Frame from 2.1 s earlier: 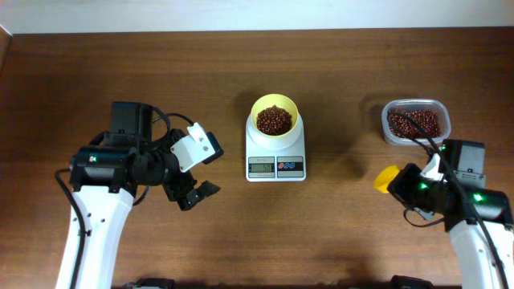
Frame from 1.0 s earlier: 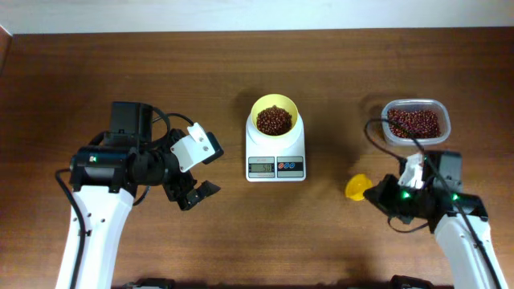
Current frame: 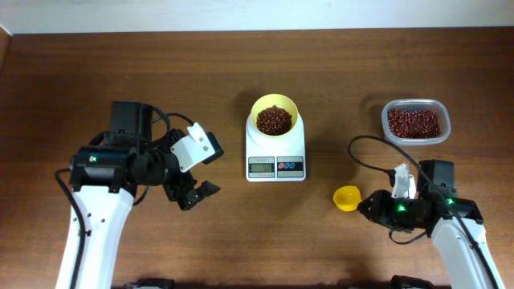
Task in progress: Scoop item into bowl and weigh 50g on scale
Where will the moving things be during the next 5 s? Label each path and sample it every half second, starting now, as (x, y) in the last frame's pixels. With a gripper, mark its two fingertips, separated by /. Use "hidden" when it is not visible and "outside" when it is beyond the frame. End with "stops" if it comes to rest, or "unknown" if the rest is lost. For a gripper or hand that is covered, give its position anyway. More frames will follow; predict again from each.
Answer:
robot's right gripper: (359, 207)/(370, 212) (360, 197)/(393, 209) (362, 133)/(391, 138) (360, 130)/(383, 139) (359, 145)/(383, 159) (357, 173)/(393, 176) (360, 185)/(397, 181) (360, 187)/(399, 180) (363, 177)/(402, 170) (358, 176)/(396, 170) (356, 178)/(394, 172)

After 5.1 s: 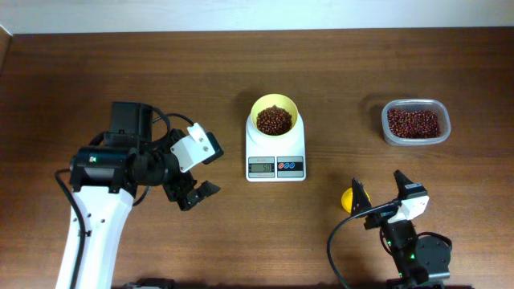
robot's left gripper: (199, 151)/(218, 189) (199, 151)/(218, 189) (199, 151)/(218, 189) (199, 151)/(218, 189) (199, 151)/(218, 189) (199, 151)/(218, 189) (188, 151)/(218, 177) (139, 188)/(187, 201) (119, 249)/(174, 254) (120, 223)/(173, 227) (137, 173)/(182, 176)

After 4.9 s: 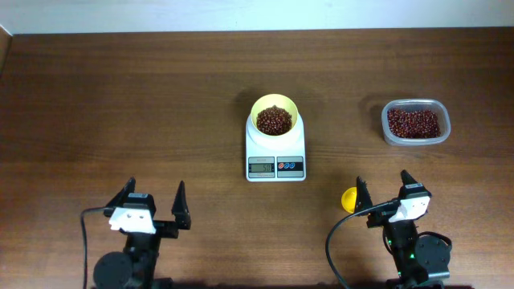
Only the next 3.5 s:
robot's left gripper: (134, 178)/(181, 180) (142, 172)/(185, 174) (145, 175)/(187, 177) (142, 176)/(184, 176) (137, 177)/(180, 175) stops

